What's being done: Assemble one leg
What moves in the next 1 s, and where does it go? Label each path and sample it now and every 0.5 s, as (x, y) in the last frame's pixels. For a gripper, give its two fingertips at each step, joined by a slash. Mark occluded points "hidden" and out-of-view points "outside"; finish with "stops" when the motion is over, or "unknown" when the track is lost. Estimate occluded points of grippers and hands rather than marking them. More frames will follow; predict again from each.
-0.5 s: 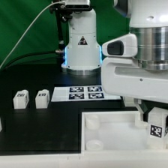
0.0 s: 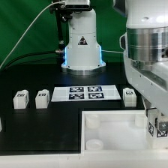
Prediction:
white square tabletop: (122, 133) (122, 129) (121, 133)
gripper: (153, 119)/(161, 126) (157, 118)/(155, 126) (157, 117)/(156, 125)

